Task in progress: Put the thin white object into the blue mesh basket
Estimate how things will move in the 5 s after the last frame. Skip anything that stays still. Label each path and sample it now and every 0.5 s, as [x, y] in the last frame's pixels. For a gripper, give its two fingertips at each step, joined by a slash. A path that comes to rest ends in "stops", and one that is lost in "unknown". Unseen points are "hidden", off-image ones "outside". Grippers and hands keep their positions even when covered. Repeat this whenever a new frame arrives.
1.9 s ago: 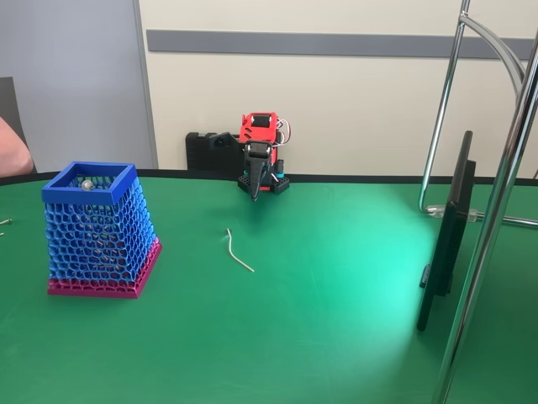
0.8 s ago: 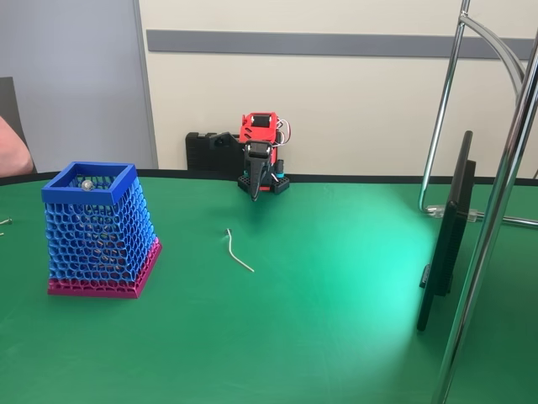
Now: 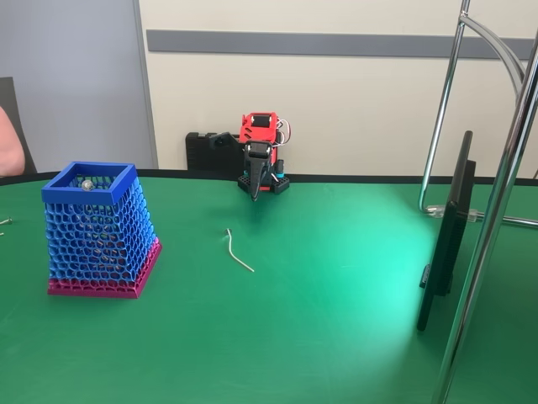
thin white bent stick: [236, 253] [236, 253] [236, 253] [236, 253] [236, 253] [236, 253] [236, 253] [236, 253] [224, 231] [208, 204] [193, 176]
gripper: [254, 202]/[254, 202] [251, 203]/[251, 203] [249, 205]/[249, 205] [245, 208]/[245, 208] [241, 216]/[241, 216] [232, 224]/[225, 225] [230, 231]/[222, 232] [235, 235]/[228, 237] [231, 237]/[226, 238] [225, 235]/[224, 236] [178, 196]/[177, 195]

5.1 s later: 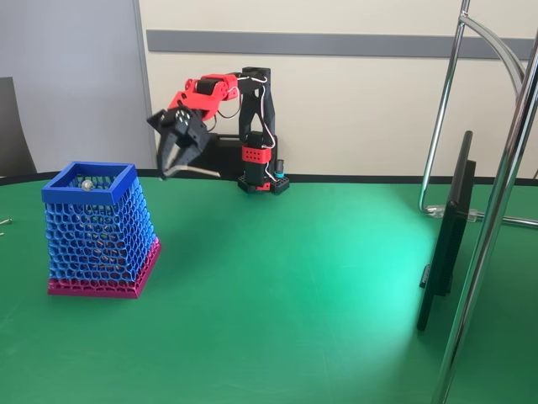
thin white bent stick: [190, 171] [144, 131] [106, 105] [101, 135] [97, 165] [98, 206] [103, 242] stops
small silvery white ball: [87, 185] [87, 185] [87, 185] [87, 185] [87, 185] [95, 184] [108, 183] stops
gripper: [162, 180]/[161, 179] [104, 103]/[104, 102] [80, 67]/[81, 66] [68, 100]/[68, 100] [66, 149]/[71, 146] [86, 173]/[94, 170] [109, 177]/[122, 173] [182, 191]/[195, 183] [252, 189]/[252, 189] [258, 191]/[258, 191] [256, 203]/[256, 203]

